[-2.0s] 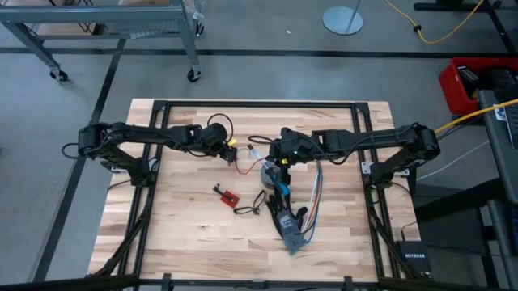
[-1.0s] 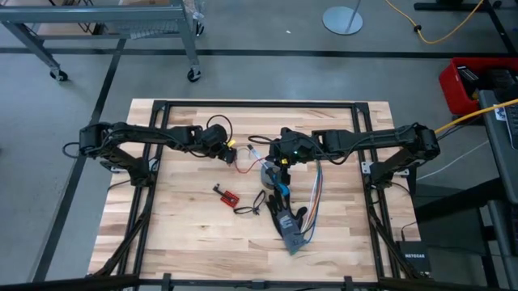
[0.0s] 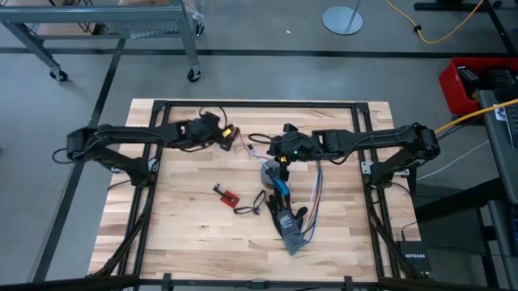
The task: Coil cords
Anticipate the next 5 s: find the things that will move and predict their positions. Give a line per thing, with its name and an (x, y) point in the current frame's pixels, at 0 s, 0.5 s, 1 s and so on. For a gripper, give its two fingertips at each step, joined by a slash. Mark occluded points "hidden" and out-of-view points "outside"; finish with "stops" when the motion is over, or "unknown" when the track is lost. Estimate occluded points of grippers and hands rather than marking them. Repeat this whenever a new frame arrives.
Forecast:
spool of red wire: (231, 132) (224, 122) (226, 137) (227, 143) stops
robot's left gripper: (225, 132)/(225, 132) (214, 118)/(214, 118) (217, 133)/(217, 133) (218, 139)/(218, 139) stops
robot's right gripper: (268, 154)/(268, 153) (267, 152)/(267, 151) (264, 151)/(265, 150) (264, 151)/(264, 150) (264, 154)/(265, 153) (254, 152)/(255, 151) (250, 152)/(251, 151) (249, 152)/(251, 145) (245, 154)/(249, 144) (244, 154)/(247, 146) (243, 157)/(246, 151)

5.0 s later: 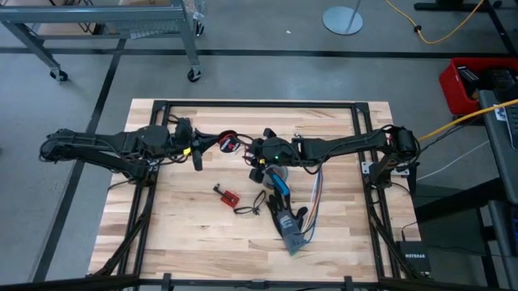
spool of red wire: (229, 141) (229, 139) (229, 134) (233, 133) (231, 134) (230, 143) (230, 149) (229, 150) (229, 150) (231, 150) (231, 155)
robot's left gripper: (220, 138)/(220, 138) (219, 134)/(219, 134) (221, 127)/(221, 127) (226, 124)/(226, 124) (225, 122)/(225, 122) (227, 133)/(227, 133) (227, 140)/(227, 140) (227, 143)/(227, 143) (227, 147)/(227, 147) (227, 150)/(227, 150) (225, 149)/(226, 151)
robot's right gripper: (243, 157)/(246, 151) (239, 161)/(240, 160) (238, 161)/(238, 161) (240, 162)/(240, 162) (243, 163)/(243, 163) (238, 156)/(238, 156) (235, 153)/(235, 153) (235, 150)/(235, 150) (234, 149)/(234, 148) (235, 145)/(235, 145) (232, 144)/(232, 144)

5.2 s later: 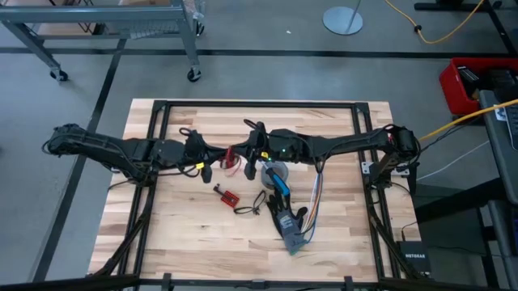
spool of red wire: (230, 158) (227, 148) (224, 137) (222, 132) (218, 143) (216, 136) (225, 131) (233, 126) (237, 125) (241, 128) (245, 135)
robot's left gripper: (226, 149)/(226, 150) (223, 147)/(223, 147) (217, 132)/(217, 132) (216, 124)/(216, 124) (210, 136)/(210, 136) (209, 128)/(209, 128) (223, 122)/(223, 122) (228, 121)/(228, 121) (227, 120)/(227, 120) (234, 121)/(234, 121) (240, 133)/(240, 133)
robot's right gripper: (230, 149)/(230, 149) (234, 144)/(234, 144) (248, 142)/(249, 142) (248, 148)/(248, 148) (255, 143)/(255, 143) (247, 156)/(247, 156) (233, 166)/(233, 166) (232, 164)/(232, 164) (231, 164)/(231, 164) (222, 174)/(222, 174) (217, 171)/(217, 171)

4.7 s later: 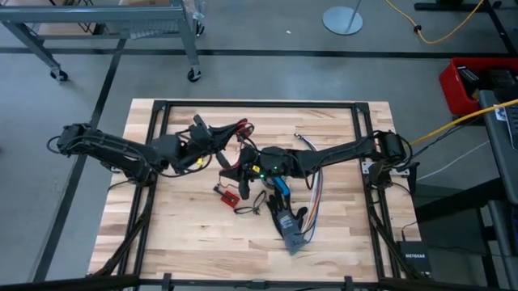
spool of red wire: (244, 130) (246, 138) (246, 144) (243, 148) (238, 155) (231, 156) (224, 156) (224, 150) (224, 147) (223, 144) (222, 141)
robot's left gripper: (237, 126)/(237, 126) (241, 135)/(241, 135) (240, 139)/(240, 139) (240, 144)/(240, 144) (236, 156)/(236, 156) (227, 155)/(227, 155) (218, 150)/(218, 150) (217, 143)/(217, 143) (221, 136)/(221, 136) (220, 135)/(220, 135) (216, 131)/(216, 131)
robot's right gripper: (220, 173)/(220, 173) (219, 173)/(219, 173) (220, 187)/(220, 187) (221, 191)/(221, 191) (227, 177)/(227, 177) (236, 163)/(236, 163) (247, 152)/(247, 152) (244, 154)/(244, 154) (235, 159)/(236, 158) stops

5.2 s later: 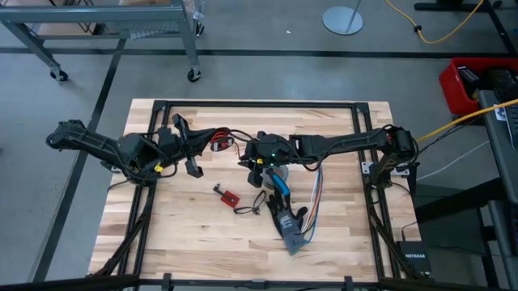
spool of red wire: (222, 140) (219, 137) (215, 135) (219, 135) (225, 132) (238, 128) (245, 132) (247, 140) (249, 148) (245, 148) (239, 142)
robot's left gripper: (215, 130)/(215, 130) (209, 125)/(209, 125) (209, 125)/(209, 125) (208, 122)/(208, 122) (217, 121)/(217, 121) (228, 115)/(228, 115) (242, 123)/(242, 123) (247, 134)/(247, 134) (249, 144)/(249, 144) (247, 145)/(247, 145) (235, 134)/(235, 134)
robot's right gripper: (238, 163)/(239, 159) (239, 163)/(240, 159) (240, 162)/(240, 161) (233, 174)/(233, 174) (229, 168)/(229, 167) (229, 170)/(229, 169) (227, 181)/(227, 181) (227, 186)/(227, 186) (232, 197)/(232, 196) (235, 202)/(235, 202) (232, 197)/(230, 192)

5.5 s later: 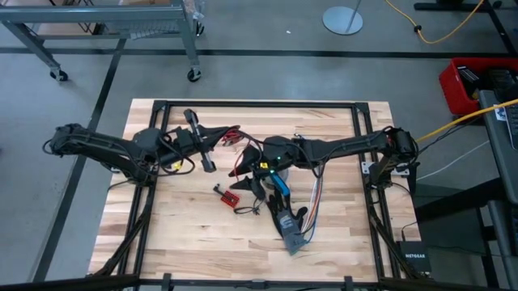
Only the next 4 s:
spool of red wire: (232, 137) (220, 133) (213, 133) (214, 133) (216, 133) (223, 134) (223, 132) (215, 128) (208, 124)
robot's left gripper: (229, 128)/(229, 128) (212, 122)/(212, 122) (210, 123)/(210, 123) (210, 123)/(210, 123) (212, 123)/(212, 123) (222, 125)/(222, 125) (224, 124)/(224, 124) (221, 121)/(221, 121) (202, 113)/(202, 113)
robot's right gripper: (229, 188)/(229, 177) (229, 172)/(231, 162) (228, 158)/(232, 147) (226, 147)/(231, 137) (228, 142)/(229, 142) (220, 151)/(220, 150) (216, 156)/(217, 153) (214, 159)/(216, 147) (217, 159)/(218, 147)

